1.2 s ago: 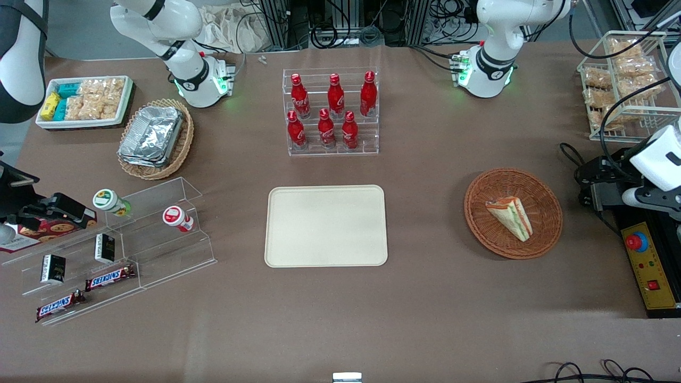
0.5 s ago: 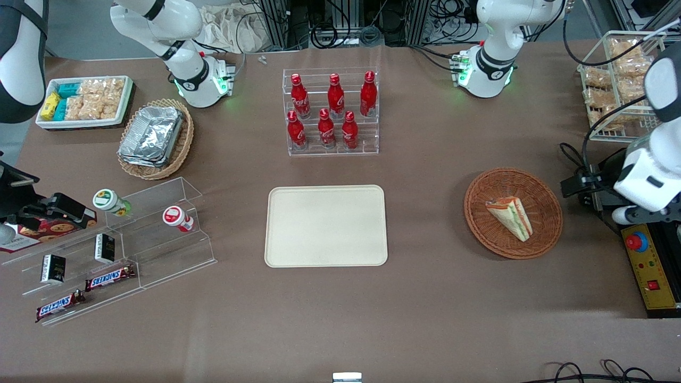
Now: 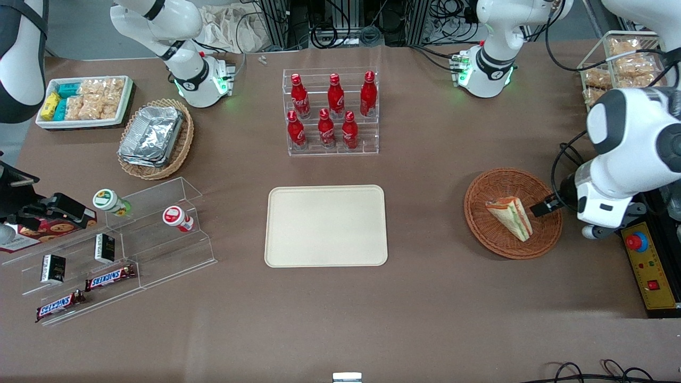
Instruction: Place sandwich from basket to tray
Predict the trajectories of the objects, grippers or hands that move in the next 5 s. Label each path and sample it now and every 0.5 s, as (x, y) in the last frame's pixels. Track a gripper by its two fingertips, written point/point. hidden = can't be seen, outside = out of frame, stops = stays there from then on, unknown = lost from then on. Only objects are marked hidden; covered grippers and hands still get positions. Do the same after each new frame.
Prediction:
wrapped triangular sandwich: (512, 217) (512, 217) (512, 217) (512, 217) (512, 217) (512, 217) (518, 215) (531, 211) (547, 206) (533, 200) (448, 208)
gripper: (535, 212)/(563, 195) (520, 216)/(537, 195) (514, 213)/(531, 192) (510, 215)/(526, 195) (514, 215)/(530, 194) (511, 217)/(527, 195) (506, 218)/(518, 201) (509, 215)/(515, 208) (545, 204)/(549, 199) (536, 189)/(544, 187) (446, 197)/(453, 196)

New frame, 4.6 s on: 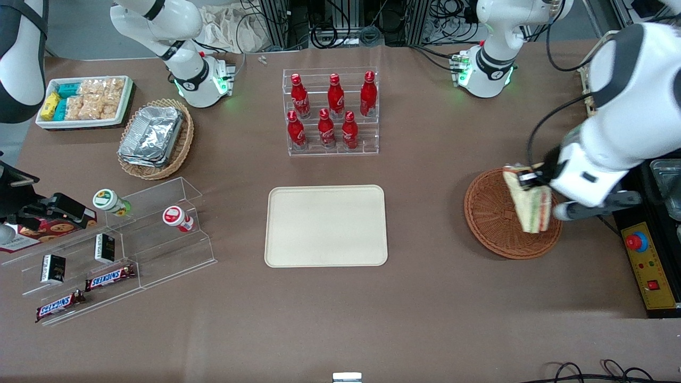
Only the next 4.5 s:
wrapped triangular sandwich: (529, 199) (434, 210) hidden hidden hidden hidden (373, 223) stops
gripper: (523, 188)/(531, 187) (434, 200)/(441, 200) (391, 212)/(397, 211) (372, 215)/(378, 214) (367, 216)/(377, 215) (359, 220)/(387, 217) (391, 227)/(424, 221) (475, 218)/(514, 213) (549, 204)/(589, 207) (548, 206)/(586, 209)

